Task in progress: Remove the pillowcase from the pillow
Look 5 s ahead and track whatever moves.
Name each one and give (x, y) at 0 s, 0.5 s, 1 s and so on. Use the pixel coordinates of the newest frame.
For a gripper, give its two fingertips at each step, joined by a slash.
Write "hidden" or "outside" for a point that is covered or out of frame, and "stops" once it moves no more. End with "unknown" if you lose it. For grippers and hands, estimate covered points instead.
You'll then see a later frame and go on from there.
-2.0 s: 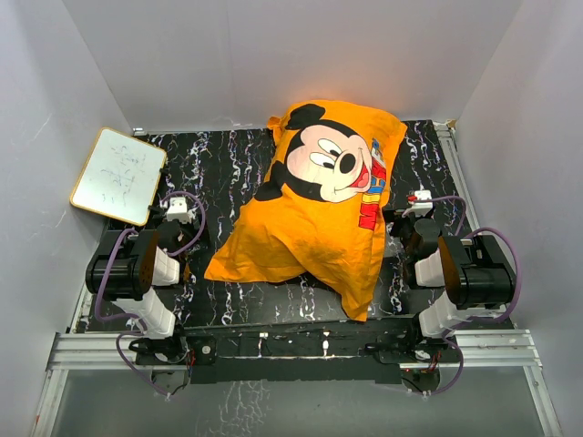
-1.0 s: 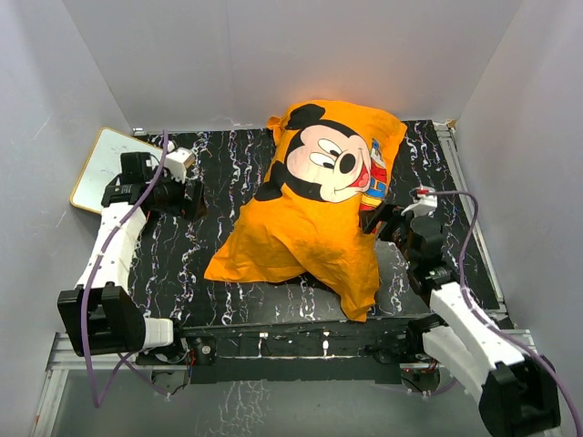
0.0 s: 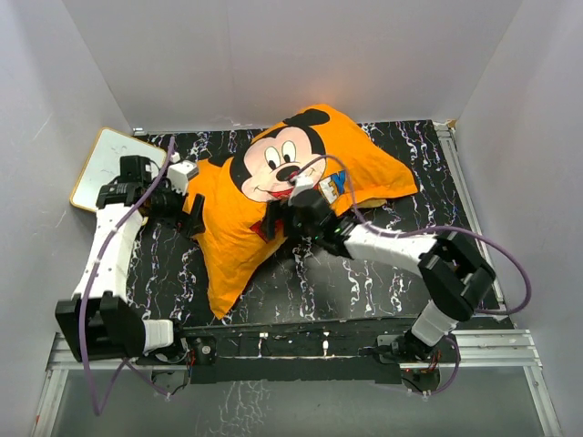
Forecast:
orange Mickey Mouse pillowcase: (284, 189) (286, 189) (287, 177) (292, 166) (296, 164) (295, 164) (294, 164) (294, 164) (293, 163) (290, 160) (280, 172)
robot's left gripper: (182, 217)/(206, 229) (195, 226)/(215, 237) (185, 205)/(201, 212) (186, 167)/(211, 176) (189, 221)/(211, 232) (193, 221)/(199, 224) (176, 214)/(177, 214) (182, 218)/(206, 226) (198, 222)/(203, 224) (186, 195)/(187, 196) (163, 161)/(164, 161)
robot's right gripper: (260, 226)/(286, 221) (370, 151)/(395, 165) (372, 169)/(394, 184) (379, 186)/(401, 203) (407, 183)/(427, 205) (374, 191)/(389, 204) (382, 197)/(385, 199) (398, 178)/(420, 198) (380, 181)/(399, 198) (374, 194)/(376, 195) (390, 164)/(392, 165)

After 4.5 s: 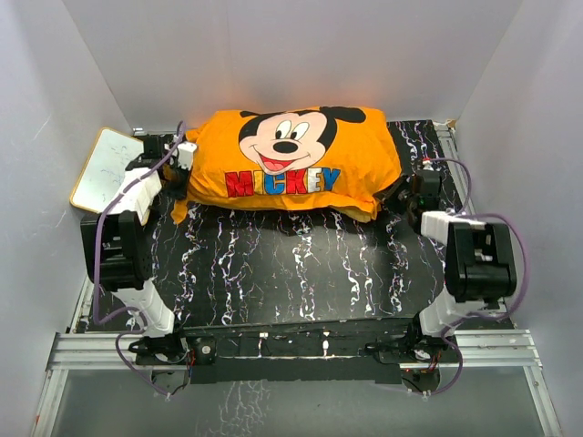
orange Mickey Mouse pillowcase: (290, 160) (280, 172) (283, 187) (292, 198) (301, 208) (299, 206) (292, 204) (270, 205) stops
robot's left gripper: (186, 197)/(187, 197) (165, 164)/(166, 164) (138, 109)/(140, 110) (197, 127)/(220, 139) (230, 123)/(253, 149) (234, 195)/(248, 215) (224, 161)/(243, 186) (288, 174)/(301, 204) (306, 202)/(316, 229) (297, 206)/(299, 209) (287, 176)/(303, 204)
robot's right gripper: (374, 194)/(375, 195) (390, 166)/(391, 167) (409, 117)/(411, 118) (370, 155)/(380, 162) (380, 140)/(400, 154) (377, 189)/(391, 199) (363, 192)/(373, 201) (326, 201)/(336, 207) (334, 206)/(346, 213) (334, 216)/(342, 221) (335, 225)/(338, 227)

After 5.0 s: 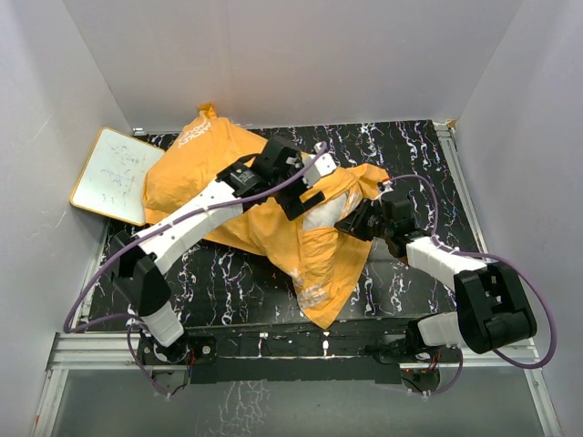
orange Mickey Mouse pillowcase: (266, 204) (264, 203) (261, 199) (261, 200) (261, 202) (261, 202) (262, 202) (266, 197) (278, 173) stops
white pillow: (266, 199) (264, 199) (262, 197) (262, 198) (262, 199) (263, 200) (264, 200) (268, 194) (282, 164) (281, 166) (279, 168)
robot's left gripper: (290, 180)/(306, 209) (300, 179)/(311, 206) (273, 138)/(284, 163) (288, 164)/(289, 166) (289, 180)/(290, 181) (290, 181)/(291, 182) (291, 181)/(291, 182) (288, 176)/(289, 177) (255, 94)/(281, 114) (293, 64)/(318, 98) (272, 48)/(292, 82)
robot's right gripper: (335, 225)/(337, 227) (330, 227)/(331, 228) (332, 236)/(333, 237) (340, 227)/(347, 231) (329, 175)/(351, 184) (328, 209)/(352, 220) (339, 225)/(361, 235) (356, 204)/(358, 205) (348, 61)/(350, 62) (316, 60)/(317, 60) (308, 79)/(309, 79)

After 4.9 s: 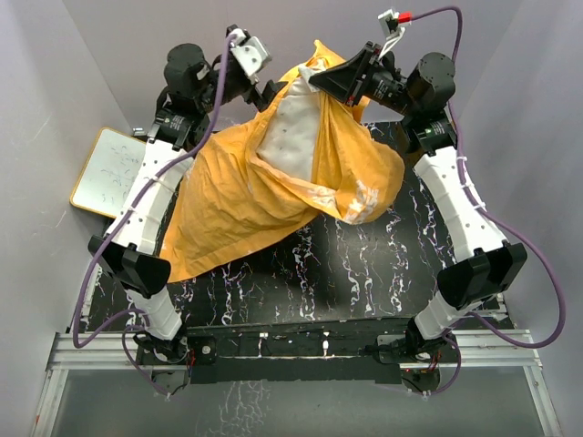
orange Mickey Mouse pillowcase: (277, 173) (277, 177) (278, 178) (274, 160) (269, 151) (280, 136) (306, 110) (306, 128) (300, 128) (286, 126) (283, 123)
white pillow: (279, 168) (277, 172) (277, 174) (278, 153) (275, 144) (285, 132) (305, 115) (305, 134) (299, 135) (287, 135) (284, 132)
robot's left gripper: (269, 48)/(291, 82) (310, 68)/(319, 104) (341, 102)/(341, 105) (316, 33)/(318, 35) (286, 10)/(288, 12) (341, 7)/(343, 9) outside (250, 91)/(252, 93) (264, 82)/(266, 84) (260, 79)/(276, 99) (278, 91)/(281, 97)
robot's right gripper: (309, 77)/(309, 76) (302, 88)/(303, 87) (301, 90)/(301, 89) (336, 84)/(349, 81) (292, 152)/(309, 149) (290, 161)/(313, 164) (307, 114)/(339, 110) (322, 164)/(353, 159) (342, 123)/(381, 115) (317, 101)/(328, 96) (305, 93)/(313, 89)

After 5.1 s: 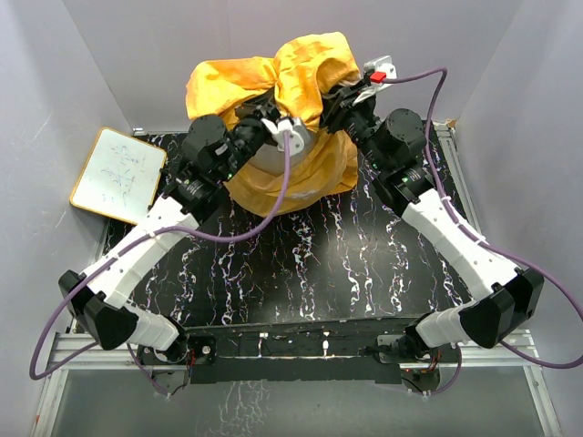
orange Mickey Mouse pillowcase: (282, 123) (291, 117) (299, 118) (300, 118) (297, 116) (287, 120) (291, 122) (287, 132) (285, 140) (285, 149) (285, 162)
white pillow: (283, 132) (292, 124) (298, 124) (299, 124) (294, 123) (285, 126) (286, 125) (291, 134) (290, 145) (284, 152) (274, 160)
robot's left gripper: (281, 89)/(283, 93) (285, 66)/(286, 68) (288, 66)/(290, 67) (289, 68)/(290, 70) (291, 76)/(293, 77) (280, 70)/(295, 82) (275, 47)/(277, 48) (269, 45)/(271, 46) (253, 84)/(255, 86) (269, 75)/(280, 83) (319, 74)/(326, 82)
robot's right gripper: (304, 92)/(313, 89) (324, 81)/(349, 75) (344, 134)/(377, 109) (290, 144)/(314, 105) (285, 115)/(315, 79) (271, 111)/(276, 104) (279, 111)/(281, 109) (313, 145)/(315, 143) (334, 151)/(337, 150) (295, 160)/(297, 157) (246, 186)/(248, 183)

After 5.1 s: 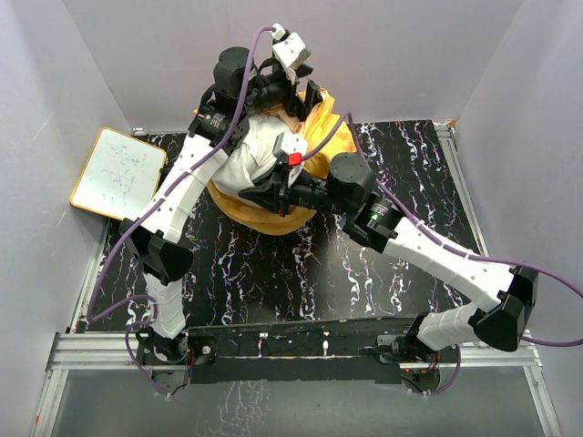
orange Mickey Mouse pillowcase: (285, 165) (283, 149) (278, 121) (276, 124) (274, 127) (272, 130) (275, 134) (280, 138) (283, 145) (273, 162) (270, 164)
white pillow: (271, 162) (271, 146) (273, 119) (273, 122) (273, 125) (272, 129) (276, 133) (281, 138) (285, 142) (283, 140) (280, 130)
robot's left gripper: (314, 71)/(335, 99) (245, 62)/(273, 91) (211, 70)/(240, 118) (242, 86)/(259, 133) (250, 118)/(251, 122) (252, 122)/(253, 125) (254, 124)/(255, 127) (247, 140)/(248, 143) (243, 143)/(243, 147) (242, 115)/(244, 118) (252, 118)/(253, 121)
robot's right gripper: (236, 194)/(238, 190) (274, 145)/(276, 144) (284, 108)/(286, 107) (262, 121)/(264, 120) (257, 122)/(265, 116) (284, 72)/(317, 54) (273, 84)/(304, 67) (310, 62)/(338, 55) (355, 96)/(364, 95) (338, 128)/(363, 129) (392, 35)/outside

